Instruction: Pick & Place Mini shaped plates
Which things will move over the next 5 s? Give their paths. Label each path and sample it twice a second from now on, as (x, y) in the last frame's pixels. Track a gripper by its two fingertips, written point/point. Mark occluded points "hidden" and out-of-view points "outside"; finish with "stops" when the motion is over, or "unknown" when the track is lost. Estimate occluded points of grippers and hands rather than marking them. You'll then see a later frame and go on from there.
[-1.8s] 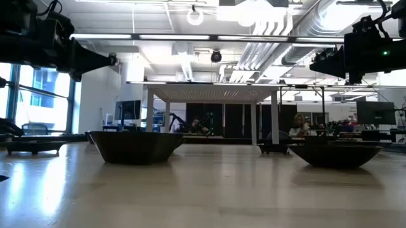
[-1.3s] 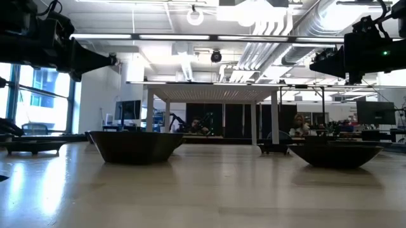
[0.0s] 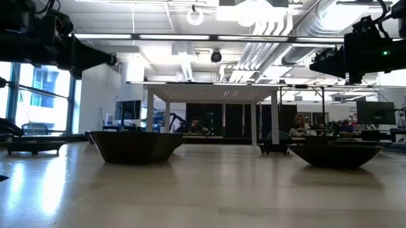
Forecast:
small black footed plate: (274, 149) (274, 149) (274, 149) (274, 149) (271, 148) (267, 148) (265, 148) (265, 147) (261, 115) (250, 36) (246, 77)
robot's left gripper: (111, 60)/(111, 60) (110, 67)/(110, 67) (115, 56)/(115, 56) (116, 69)/(116, 69) (116, 71)/(116, 71) (116, 71)/(116, 71) (116, 74)/(116, 74) (116, 74)/(116, 74) (116, 74)/(116, 74) (115, 78)/(115, 78) (116, 72)/(116, 72)
robot's right gripper: (310, 68)/(310, 69) (314, 30)/(314, 30) (297, 46)/(297, 46) (296, 100)/(301, 103) (289, 136)/(300, 140) (282, 147)/(288, 150) (280, 138)/(290, 142) (275, 148)/(282, 151) (272, 128)/(273, 129) (258, 40)/(258, 40) (251, 82)/(251, 82)

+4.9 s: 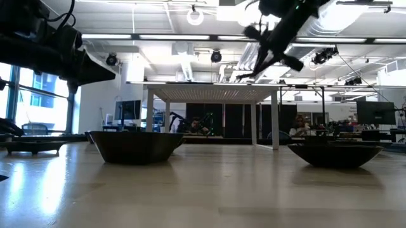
small black oval plate: (161, 143) (161, 143) (161, 143) (161, 143) (161, 143) (161, 143) (164, 135) (181, 92) (197, 49) (201, 23) (185, 73)
robot's left gripper: (115, 76)/(115, 76) (116, 72)/(116, 72) (98, 78)/(98, 78) (116, 113)/(119, 109) (131, 130)/(136, 125) (135, 140)/(140, 136) (132, 147)/(136, 144) (144, 133)/(145, 133) (175, 66)/(175, 65) (187, 32)/(188, 32) (175, 74)/(175, 73)
robot's right gripper: (253, 76)/(253, 76) (247, 84)/(249, 85) (264, 53)/(265, 53) (272, 49)/(272, 49) (270, 32)/(270, 33) (269, 30)/(269, 31) (269, 30)/(269, 30) (269, 31)/(269, 31) (269, 29)/(269, 29) (267, 23)/(267, 23) (266, 23)/(266, 23)

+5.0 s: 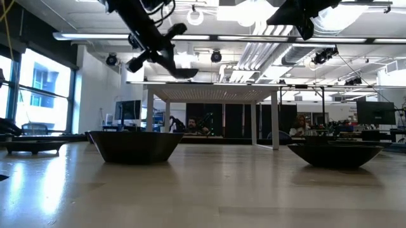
small black oval plate: (185, 73) (181, 80) (180, 81) (196, 73) (205, 70) (209, 76) (207, 78) (207, 80) stops
robot's left gripper: (175, 74)/(175, 73) (173, 82)/(173, 82) (171, 83)/(171, 83) (191, 77)/(191, 77) (200, 70)/(200, 70) (204, 75)/(205, 75) (202, 78)/(203, 77) (201, 80)/(204, 76) (200, 75)/(206, 70) (175, 54)/(181, 51) (145, 70)/(146, 70)

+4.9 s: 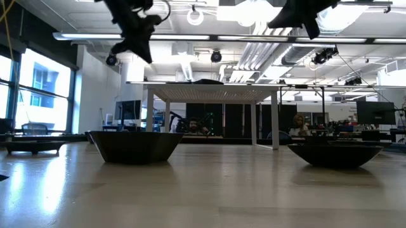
robot's left gripper: (150, 64)/(150, 64) (125, 95)/(125, 95) (124, 105)/(124, 105) (113, 114)/(116, 113) (111, 126)/(117, 123) (112, 126)/(118, 123) (110, 126)/(116, 124) (108, 126)/(108, 126) (107, 127)/(113, 125) (103, 128)/(109, 128) (101, 133)/(106, 133)

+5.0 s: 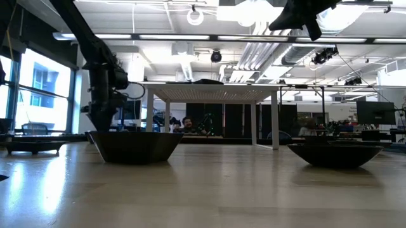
small black angular plate: (103, 137) (103, 137) (119, 109) (148, 68) (172, 69) (178, 80) (179, 85) stops
robot's left gripper: (101, 133)/(106, 133) (103, 134)/(103, 134) (117, 105)/(118, 104) (145, 64)/(145, 64) (171, 71)/(171, 71) (173, 85)/(173, 85) (173, 85)/(174, 84) (173, 85)/(176, 83) (167, 85)/(167, 85) (160, 71)/(160, 71) (162, 84)/(162, 84)

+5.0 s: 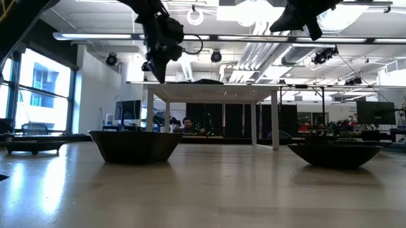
robot's left gripper: (162, 84)/(162, 84) (164, 86)/(164, 86) (154, 72)/(154, 72) (156, 54)/(156, 54) (177, 44)/(177, 44) (190, 34)/(190, 34) (200, 37)/(200, 37) (197, 46)/(197, 46) (202, 44)/(202, 44) (204, 42)/(204, 42) (208, 37)/(208, 37)

